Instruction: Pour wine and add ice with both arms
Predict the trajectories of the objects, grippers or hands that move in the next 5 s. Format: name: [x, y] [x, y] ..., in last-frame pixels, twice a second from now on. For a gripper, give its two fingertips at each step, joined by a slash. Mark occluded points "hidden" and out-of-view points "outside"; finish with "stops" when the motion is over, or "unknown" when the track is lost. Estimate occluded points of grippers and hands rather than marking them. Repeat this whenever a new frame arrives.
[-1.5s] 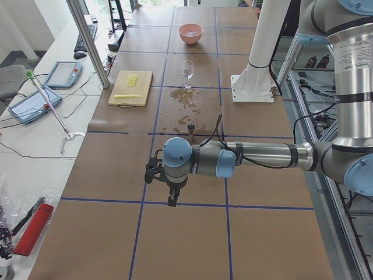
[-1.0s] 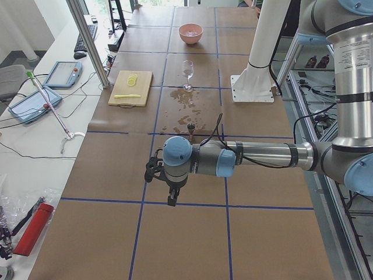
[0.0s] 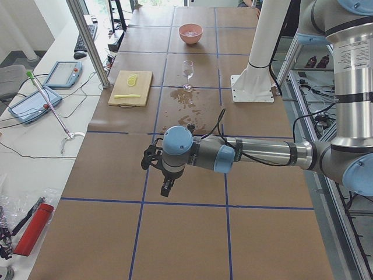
robot's left gripper: [163, 189]/[172, 170] [147, 172]/[161, 156] [143, 155]/[159, 141] [147, 138]/[159, 124] [158, 128]/[168, 115] [172, 126]/[179, 113] [183, 128]/[188, 116] [185, 132]/[190, 120] [186, 136]/[191, 124] [186, 138]/[190, 128] [186, 136]/[189, 130]

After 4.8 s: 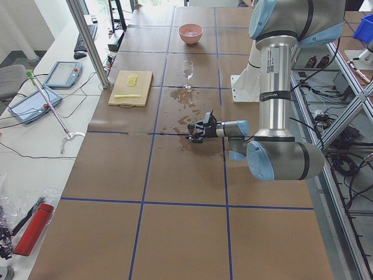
steel jigger: [191, 132] [191, 132] [191, 132] [191, 132] [191, 132] [190, 129] [191, 122] [196, 103] [201, 87] [200, 79] [198, 76]
robot's left gripper: [186, 137]/[189, 129] [187, 136]/[189, 130] [188, 136]/[189, 131] [188, 136]/[189, 131] [188, 135]/[189, 132] [187, 133]/[188, 130] [186, 127]/[187, 124] [191, 106]/[193, 104] [198, 88]/[201, 87] [197, 81]/[200, 80] [195, 76]/[198, 75]

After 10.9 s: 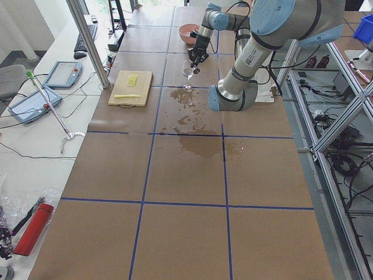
steel jigger: [194, 64] [188, 59] [183, 56] [178, 63] [175, 75] [172, 91] [169, 107] [176, 120] [181, 128] [183, 131] [184, 132]
robot's left gripper: [192, 69]/[195, 70] [187, 65]/[190, 66] [180, 60]/[183, 60] [174, 67]/[177, 66] [175, 76]/[177, 75] [170, 94]/[172, 92] [168, 114]/[169, 112] [176, 125]/[177, 123] [179, 134]/[179, 131] [181, 135]/[182, 132] [182, 135]/[182, 132]

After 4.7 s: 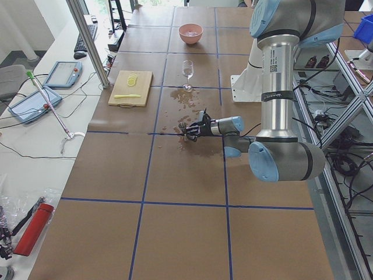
robot's left gripper: [181, 135]/[182, 132] [182, 135]/[183, 132] [182, 135]/[183, 132] [183, 138]/[184, 133] [182, 138]/[184, 130] [181, 137]/[184, 125] [180, 133]/[184, 120] [180, 121]/[185, 108] [173, 115]/[180, 104] [151, 119]/[161, 111] [129, 128]/[140, 118]

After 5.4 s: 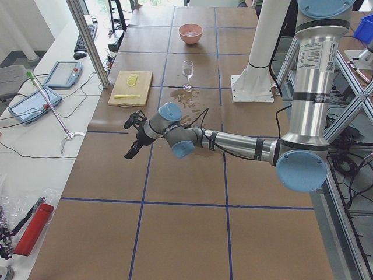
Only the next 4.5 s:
robot's left gripper: [126, 157]/[135, 145] [148, 190]/[153, 172] [169, 203]/[169, 182] [169, 209]/[172, 187] stops
robot's right gripper: [189, 5]/[188, 0] [190, 5]/[188, 0] [189, 5]/[188, 0] [189, 5]/[188, 1] [189, 9]/[188, 5] [187, 22]/[187, 18] [189, 33]/[189, 29] [191, 36]/[191, 32] stops

